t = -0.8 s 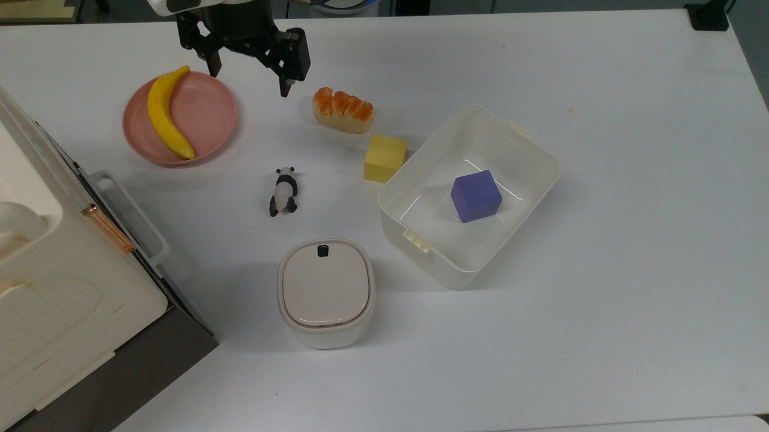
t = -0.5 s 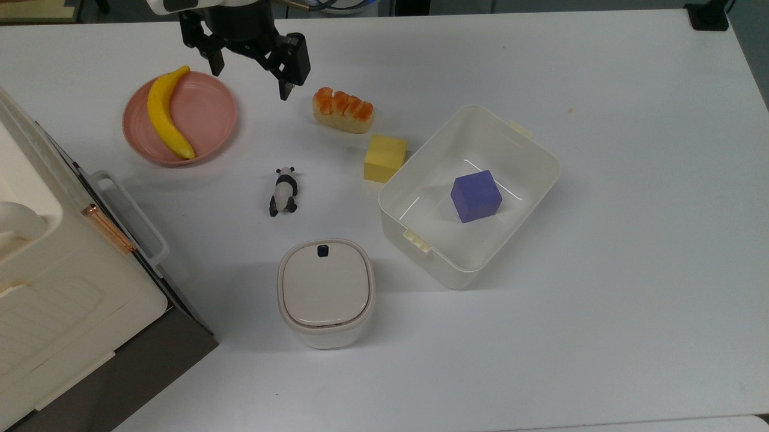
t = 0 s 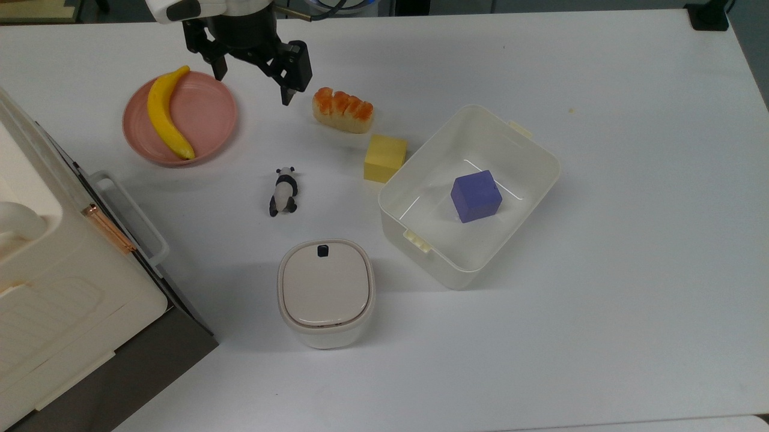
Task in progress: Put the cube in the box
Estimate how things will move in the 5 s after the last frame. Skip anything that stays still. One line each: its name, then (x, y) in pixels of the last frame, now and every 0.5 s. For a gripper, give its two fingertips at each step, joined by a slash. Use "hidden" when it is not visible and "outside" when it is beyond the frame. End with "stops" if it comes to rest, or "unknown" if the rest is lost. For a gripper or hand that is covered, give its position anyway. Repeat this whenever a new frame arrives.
yellow cube: (386, 160) (386, 160) (386, 160) (386, 160) (386, 160) (386, 160) (389, 161) (380, 141) (386, 125) (422, 150) (439, 201)
gripper: (224, 77)/(283, 99) (245, 84)/(306, 102) (304, 100)/(363, 108) (333, 137)/(387, 139) (339, 153)/(390, 151) (361, 153)/(410, 149) (372, 160)/(421, 155) (373, 151)/(406, 146) (365, 115)/(401, 105) (411, 143)/(459, 134) (428, 153)/(487, 144)

